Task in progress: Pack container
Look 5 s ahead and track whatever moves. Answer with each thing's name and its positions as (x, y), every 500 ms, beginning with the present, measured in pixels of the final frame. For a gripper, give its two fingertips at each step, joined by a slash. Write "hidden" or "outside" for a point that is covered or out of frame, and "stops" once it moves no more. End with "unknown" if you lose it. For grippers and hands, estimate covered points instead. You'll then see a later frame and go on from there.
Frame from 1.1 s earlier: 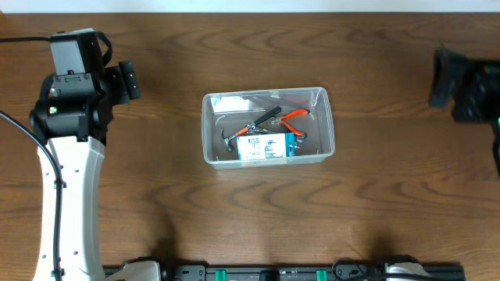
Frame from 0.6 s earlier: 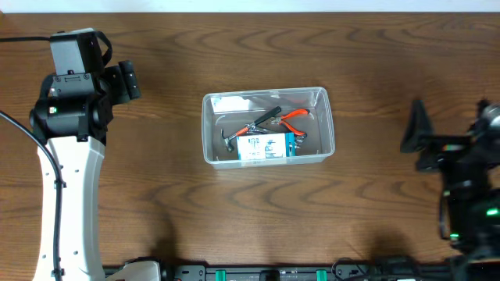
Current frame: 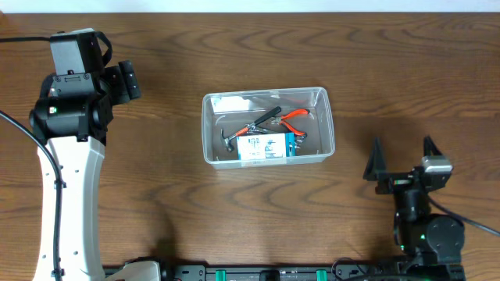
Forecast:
robot's left gripper: (75, 82)/(123, 74) (75, 82)/(123, 74) (75, 82)/(123, 74) (75, 82)/(123, 74) (75, 82)/(123, 74) (75, 82)/(123, 74) (75, 82)/(123, 74) (75, 82)/(123, 74) (46, 47)/(99, 33) (47, 132)/(97, 108) (87, 166)/(124, 144)
robot's right gripper: (375, 139)/(422, 137) (368, 149)/(413, 147) (364, 152)/(406, 151) (354, 158)/(396, 153) stops

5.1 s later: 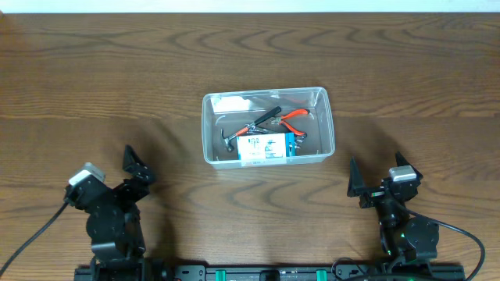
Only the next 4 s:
robot's left gripper: (94, 168)/(129, 147) (107, 173)/(139, 153) (110, 175)/(142, 156) (108, 173)/(141, 155) (106, 169)/(148, 158) stops

